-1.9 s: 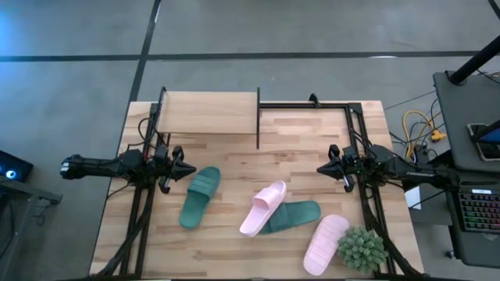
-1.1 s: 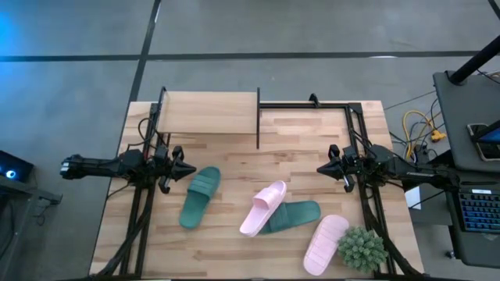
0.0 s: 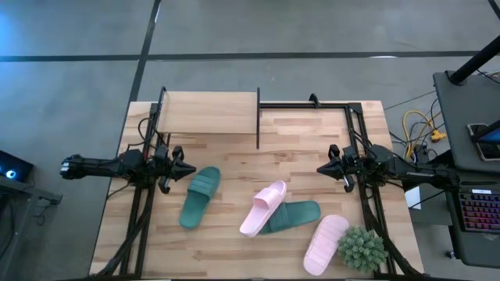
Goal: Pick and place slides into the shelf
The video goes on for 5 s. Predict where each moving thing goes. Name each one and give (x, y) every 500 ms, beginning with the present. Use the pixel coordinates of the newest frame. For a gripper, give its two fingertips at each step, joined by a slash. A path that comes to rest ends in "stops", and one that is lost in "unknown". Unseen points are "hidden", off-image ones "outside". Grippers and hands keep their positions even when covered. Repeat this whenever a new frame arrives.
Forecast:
robot's right gripper: (318, 171)/(318, 171) (318, 171)/(318, 171) (318, 171)/(318, 171) (318, 171)/(318, 171) (318, 171)/(318, 171) (318, 171)/(318, 171) (318, 171)/(318, 171) (318, 171)/(318, 171) (318, 171)/(318, 171) (317, 165)/(317, 165) (323, 139)/(323, 139)

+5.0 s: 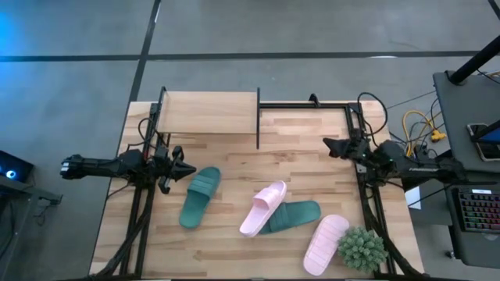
robot's right gripper: (323, 139)/(323, 139) (297, 148)/(298, 147) (294, 158)/(296, 156) (269, 158)/(270, 156) (278, 173)/(279, 171) (281, 178)/(283, 174) (276, 195)/(279, 188) (276, 190)/(280, 185) (275, 194)/(279, 190) (274, 198)/(277, 194) (270, 197)/(270, 196)

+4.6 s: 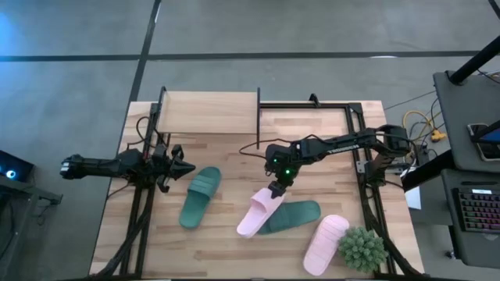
pink slide, strap up: (261, 210) (259, 209) (247, 177) (233, 143) (220, 126) (214, 113) (209, 106) (208, 104) (210, 105) stops
robot's left gripper: (195, 168)/(195, 168) (195, 168)/(195, 168) (195, 168)/(195, 168) (194, 166)/(194, 166) (173, 145)/(173, 145) (179, 143)/(178, 143) (193, 136)/(194, 136) (207, 130)/(207, 130) (198, 108)/(198, 108) (195, 105)/(195, 105) (200, 112)/(200, 112)
robot's right gripper: (272, 198)/(275, 194) (269, 196)/(270, 196) (255, 176)/(255, 176) (250, 142)/(250, 142) (232, 122)/(232, 122) (229, 111)/(229, 110) (222, 103)/(222, 103) (223, 103)/(223, 103) (226, 105)/(226, 105) (226, 107)/(226, 107) (224, 102)/(226, 99)

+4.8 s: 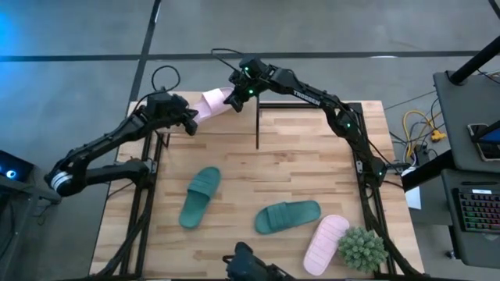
robot's left gripper: (197, 110)/(197, 110) (202, 115)/(202, 115) (198, 111)/(199, 111) (191, 104)/(191, 104) (194, 104)/(194, 104) (198, 113)/(198, 114) (194, 110)/(194, 110) (193, 110)/(193, 110) (193, 112)/(193, 112) (191, 110)/(191, 110) (187, 111)/(187, 111)
robot's right gripper: (225, 102)/(225, 101) (229, 89)/(234, 85) (235, 103)/(239, 99) (237, 109)/(240, 105) (235, 109)/(238, 105) (230, 108)/(232, 104) (224, 99)/(226, 96) (227, 107)/(229, 104) (220, 106)/(222, 103) stops

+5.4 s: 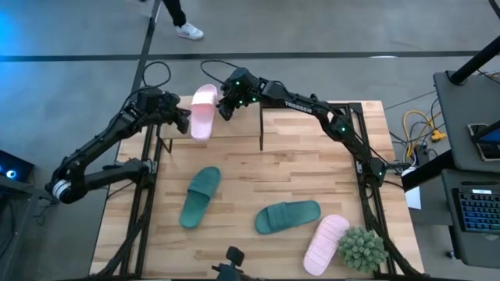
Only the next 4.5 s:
pink slide with ribbed sole: (326, 244) (326, 244) (326, 244) (326, 244) (326, 244) (326, 244) (326, 244) (325, 241) (322, 234) (320, 230)
robot's left gripper: (190, 110)/(190, 110) (192, 110)/(192, 110) (201, 105)/(201, 106) (206, 112)/(206, 112) (216, 125)/(215, 126) (227, 150)/(227, 150) (231, 165)/(231, 165) stops
robot's right gripper: (216, 106)/(219, 103) (232, 110)/(235, 107) (269, 131)/(272, 127) (275, 174)/(279, 170) (285, 222)/(290, 219) (296, 260)/(302, 257) outside outside/(333, 279) (319, 269)/(328, 265) (296, 229)/(303, 225)

